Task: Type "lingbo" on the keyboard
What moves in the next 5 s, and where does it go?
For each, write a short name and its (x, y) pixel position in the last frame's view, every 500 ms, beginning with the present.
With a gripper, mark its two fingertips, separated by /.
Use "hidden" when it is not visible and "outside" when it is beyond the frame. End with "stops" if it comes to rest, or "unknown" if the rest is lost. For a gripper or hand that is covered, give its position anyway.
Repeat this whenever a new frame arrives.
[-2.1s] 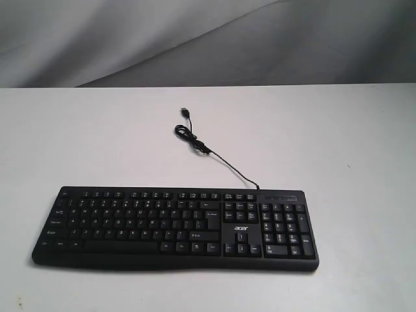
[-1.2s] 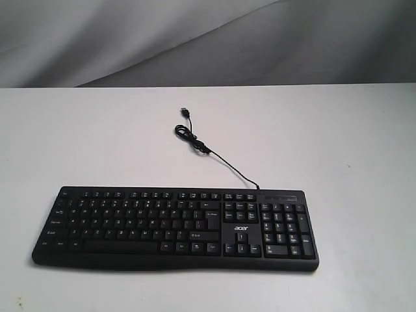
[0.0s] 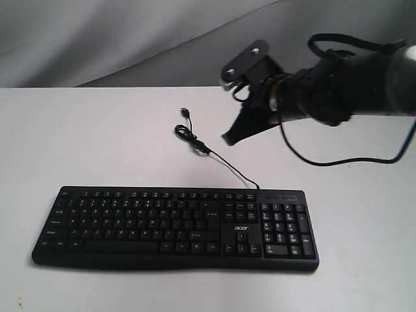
robot's right gripper: (248, 114)/(248, 114) (161, 140)/(161, 140) (145, 203)/(145, 203) (153, 216)/(153, 216) (157, 222)/(157, 222) (157, 222)/(157, 222) (159, 224)/(159, 224) (149, 205)/(149, 205) (145, 213)/(145, 213) (145, 214)/(145, 214) (123, 231)/(123, 231)

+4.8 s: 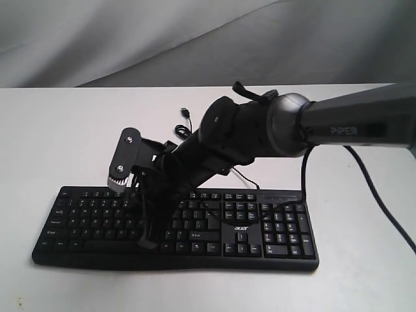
robot's right gripper: (130, 214)/(130, 214) (124, 232)/(124, 232) (124, 229)/(124, 229) (125, 233)/(125, 233) (124, 231)/(124, 231) (108, 224)/(108, 224) (109, 225)/(109, 225) (111, 223)/(111, 223) (111, 223)/(111, 223) (110, 229)/(110, 229) (113, 232)/(113, 232)

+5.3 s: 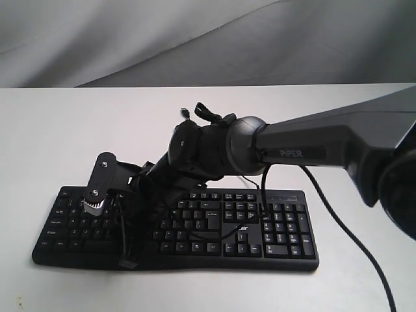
robot's right gripper: (116, 235)/(116, 235) (138, 207)/(138, 207) (155, 203)/(155, 203) (160, 208)/(160, 208) (159, 209)/(159, 209) (160, 212)/(160, 212) (154, 204)/(154, 204) outside outside outside outside

